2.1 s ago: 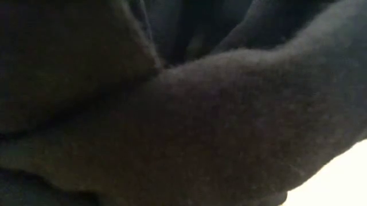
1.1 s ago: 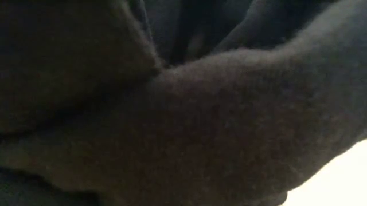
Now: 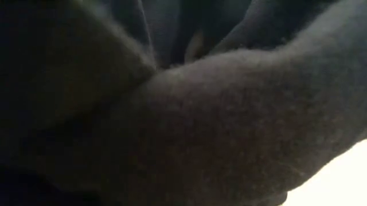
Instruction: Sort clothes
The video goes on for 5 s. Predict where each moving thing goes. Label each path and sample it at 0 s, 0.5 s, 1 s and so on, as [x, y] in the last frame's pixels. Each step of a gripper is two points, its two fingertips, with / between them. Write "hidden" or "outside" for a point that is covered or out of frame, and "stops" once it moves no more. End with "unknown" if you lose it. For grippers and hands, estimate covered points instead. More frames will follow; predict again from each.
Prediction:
black garment: [172, 100] [172, 100] [172, 100] [173, 99] [173, 100] [149, 104] [131, 108] [129, 108] [122, 95] [107, 75] [154, 76]
right gripper: outside outside outside outside outside outside [260, 70]/[270, 32] [224, 76]/[230, 53] [181, 26]/[182, 20] outside outside

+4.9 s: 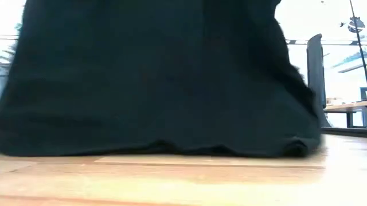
black garment: [158, 77] [138, 69] [183, 103] [183, 110] [183, 117] [185, 125] [186, 131] [188, 130] [194, 130] [200, 129] [199, 127]
left gripper: outside outside outside outside [104, 54]/[112, 51] [118, 56]/[119, 52] [130, 57]/[125, 53] outside outside outside [34, 64]/[51, 39]
right gripper: outside outside outside outside outside outside [279, 97]/[284, 92] [265, 81]/[271, 75] [244, 55]/[248, 50] [222, 29]/[226, 25] [157, 47]/[161, 44]

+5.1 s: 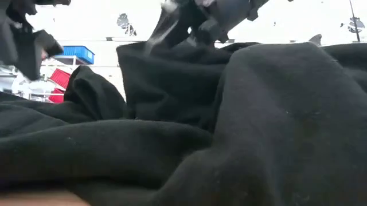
black garment: [198, 127] [192, 132] [189, 132] [189, 131] [192, 118] [195, 102] [198, 73] [197, 15] [195, 51] [195, 89] [223, 88]
white perforated basket: [194, 89] [194, 89] [194, 89] [194, 89] [194, 89] [194, 89] [194, 89] [194, 89] [194, 89] [194, 89] [223, 88]
left gripper: [34, 80]/[62, 51] [32, 92]/[52, 86] [57, 80]/[77, 77] [100, 78]/[111, 77] [99, 65]/[107, 64] [87, 50]/[94, 48] [77, 40]/[83, 37] [79, 52]/[83, 47] [91, 54]/[95, 50] [113, 65]/[117, 61] [114, 63]/[118, 59]
right gripper: [143, 55]/[148, 53] [59, 102]/[64, 100] [28, 77]/[34, 79] [39, 101]/[46, 101] [63, 85]/[70, 84] [90, 58]/[96, 56] [112, 37]/[118, 34] outside outside [209, 86]/[215, 86] [224, 86]/[234, 86]

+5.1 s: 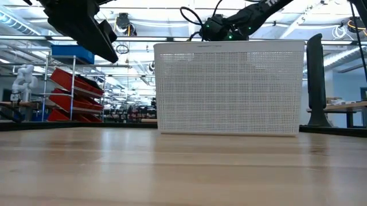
black garment: [228, 88] [235, 87] [235, 87] [235, 87] [223, 87] [211, 87] [200, 87] [194, 87] stops
white perforated basket: [229, 88] [236, 86] [236, 86] [236, 86] [223, 87] [211, 87] [200, 87] [194, 87] stops
left gripper: [114, 63]/[118, 59] [113, 62]/[117, 58] [111, 61]/[115, 57] [111, 61]/[115, 57] [112, 62]/[116, 58] [112, 63]/[116, 59] [117, 64]/[121, 61] [130, 59]/[133, 55] [159, 52]/[161, 47] [206, 57]/[209, 52] [194, 37]/[198, 32]
right gripper: [227, 86]/[238, 86] [207, 60]/[239, 63] [220, 46]/[248, 51] [265, 49]/[271, 50] [267, 60]/[273, 60] [268, 71]/[274, 70] [265, 75]/[271, 74] [256, 69]/[262, 68] [253, 49]/[259, 48] [256, 12]/[259, 9] [256, 5]/[259, 2]

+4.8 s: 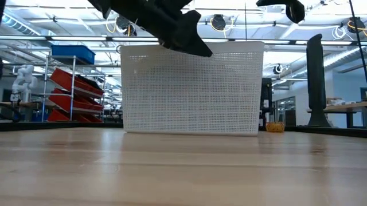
left gripper: [210, 57]/[213, 53] [171, 7]/[175, 1] outside outside [93, 33]/[92, 25] [92, 45]/[91, 37] [92, 55]/[90, 47] [92, 59]/[90, 50] stops
right gripper: [256, 5]/[259, 2] outside outside outside [291, 29]/[293, 25] [294, 41]/[296, 37] [294, 51]/[296, 48] [291, 55]/[294, 51] stops

